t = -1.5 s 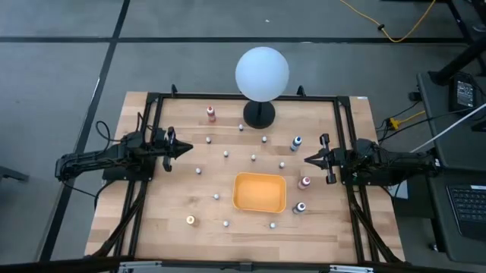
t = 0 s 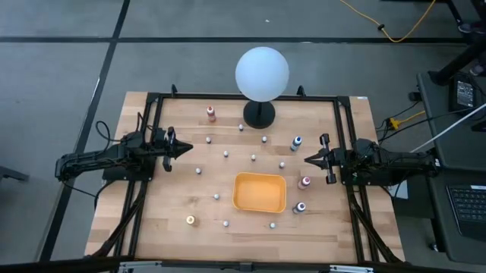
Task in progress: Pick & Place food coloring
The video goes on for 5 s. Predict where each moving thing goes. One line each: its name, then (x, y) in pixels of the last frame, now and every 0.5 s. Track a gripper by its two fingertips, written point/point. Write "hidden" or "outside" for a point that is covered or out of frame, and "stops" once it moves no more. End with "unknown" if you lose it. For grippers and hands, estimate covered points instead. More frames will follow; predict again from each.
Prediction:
robot's right gripper: (304, 161)/(304, 160) (304, 161)/(304, 160) (304, 161)/(304, 160) (304, 161)/(304, 160) (304, 161)/(304, 160) (304, 160)/(304, 159) (304, 161)/(304, 160) (311, 152)/(311, 151) (296, 132)/(298, 125) (269, 135)/(272, 126) (267, 141)/(270, 132)

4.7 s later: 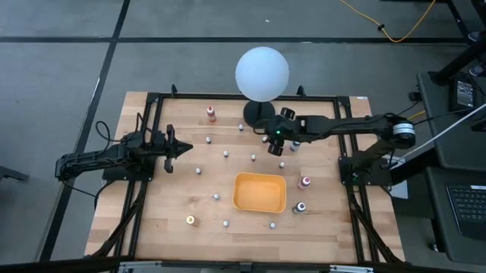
robot's right gripper: (269, 135)/(272, 126) (265, 142)/(268, 133) (264, 139)/(267, 131) (264, 141)/(267, 133) (263, 142)/(266, 135) (263, 141)/(265, 135) (263, 139)/(264, 137) (263, 140)/(264, 138) (261, 145)/(262, 143) (270, 155)/(270, 153) (269, 182)/(270, 179)

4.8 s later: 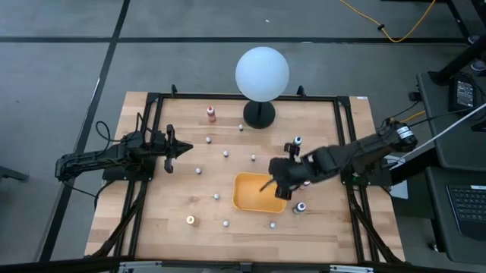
robot's right gripper: (273, 173)/(274, 170) (264, 189)/(265, 186) (265, 194)/(265, 191) (266, 191)/(266, 188) (265, 189)/(265, 186) (265, 187)/(265, 184) (265, 189)/(266, 183) (264, 182)/(264, 176) (253, 171)/(252, 164) (266, 158)/(266, 150) (281, 195)/(278, 188)

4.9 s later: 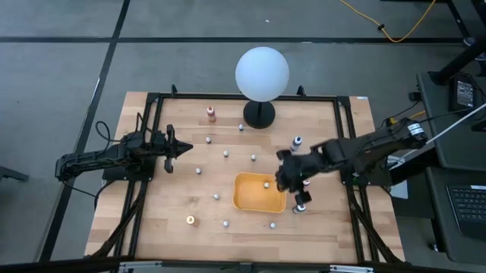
robot's right gripper: (279, 189)/(276, 182) (281, 214)/(278, 207) (278, 231)/(272, 218) (276, 232)/(271, 223) (275, 230)/(271, 221) (275, 229)/(271, 221) (273, 230)/(270, 222) (275, 230)/(271, 222) (273, 228)/(272, 225) (266, 233)/(264, 231) (250, 204)/(250, 200)

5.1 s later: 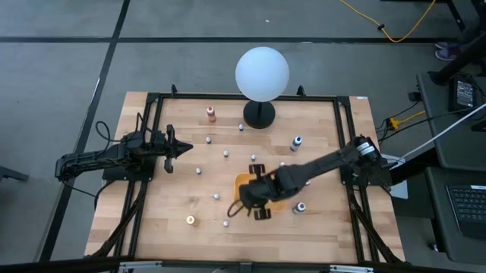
robot's right gripper: (250, 196)/(250, 193) (258, 189)/(257, 186) (259, 186)/(259, 183) (258, 186)/(258, 183) (260, 186)/(260, 183) (260, 186)/(260, 183) (261, 188)/(260, 181) (258, 188)/(258, 180) (250, 197)/(247, 190) (234, 202)/(229, 191) (224, 199)/(219, 189)

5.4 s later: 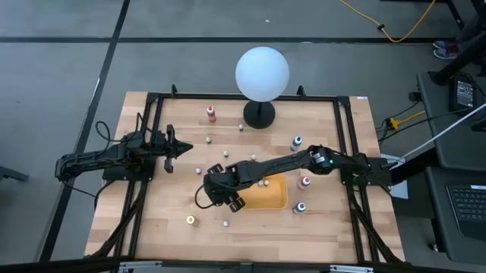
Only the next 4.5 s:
robot's right gripper: (222, 197)/(217, 188) (219, 200)/(213, 191) (217, 202)/(212, 193) (219, 199)/(215, 192) (218, 198)/(215, 193) (217, 197)/(215, 194) (215, 199)/(213, 197) (239, 192)/(238, 189) (257, 187)/(255, 184) (250, 184)/(249, 181)

